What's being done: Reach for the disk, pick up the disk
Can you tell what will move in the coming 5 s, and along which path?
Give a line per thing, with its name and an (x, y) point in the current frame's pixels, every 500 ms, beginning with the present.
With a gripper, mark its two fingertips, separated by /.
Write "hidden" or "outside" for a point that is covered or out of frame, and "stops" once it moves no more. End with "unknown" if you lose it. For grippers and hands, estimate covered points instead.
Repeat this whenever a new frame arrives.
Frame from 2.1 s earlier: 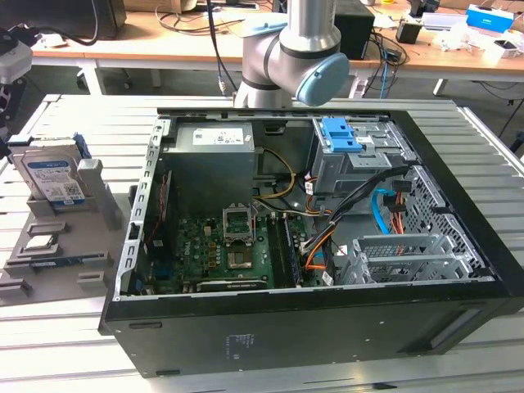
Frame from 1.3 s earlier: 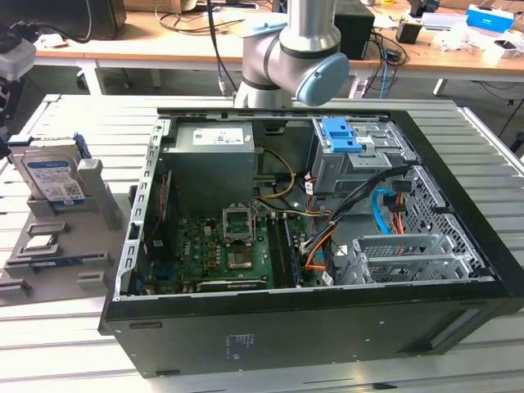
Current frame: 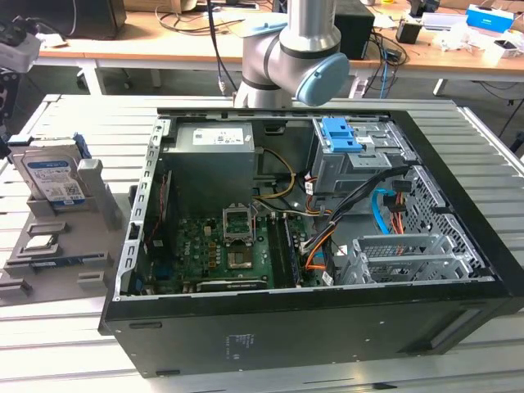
gripper: outside outside outside outside outside outside outside outside outside (0, 147)/outside (2, 144)/outside

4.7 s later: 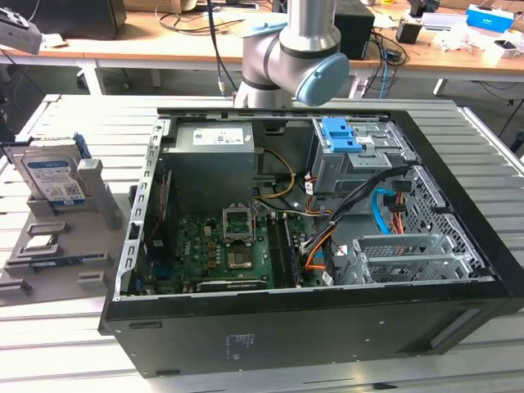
gripper: (1, 145)/outside (3, 142)/outside (10, 133)/outside (17, 124)/(2, 145) (25, 114)/(11, 134) (31, 108)/(18, 127) (31, 112)/(19, 131) (24, 121)/(10, 141) (23, 131)/(9, 152) (27, 138)/(14, 159) (30, 144)/(18, 165)

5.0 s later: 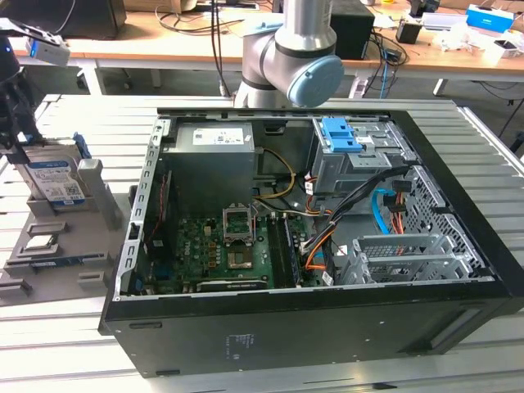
hard disk in blue caddy: (56, 174) (56, 174) (56, 174) (56, 174) (56, 174) (56, 174) (56, 174) (55, 173) (54, 170) (53, 167) (52, 164)
gripper: (30, 144)/(18, 165) (32, 147)/(20, 168) (34, 150)/(22, 171) (36, 153)/(24, 174) (37, 155)/(25, 176) (36, 159)/(27, 174) (35, 161)/(29, 172) (35, 161)/(29, 172) (35, 161)/(29, 172) (35, 160)/(28, 171) (30, 152)/(23, 163)

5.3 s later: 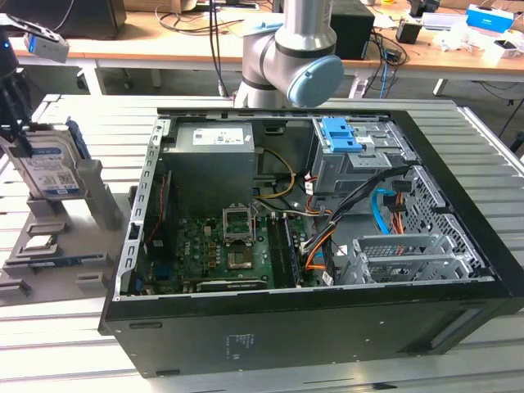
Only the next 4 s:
hard disk in blue caddy: (52, 162) (49, 155) (46, 148) (43, 140) (40, 133) (38, 125) (35, 116) (32, 108) (29, 100)
gripper: (27, 147)/(20, 158) (23, 140)/(16, 151) (19, 133)/(12, 144) (15, 125)/(7, 136) (10, 116)/(2, 127) (5, 108)/outside (0, 99)/outside outside outside

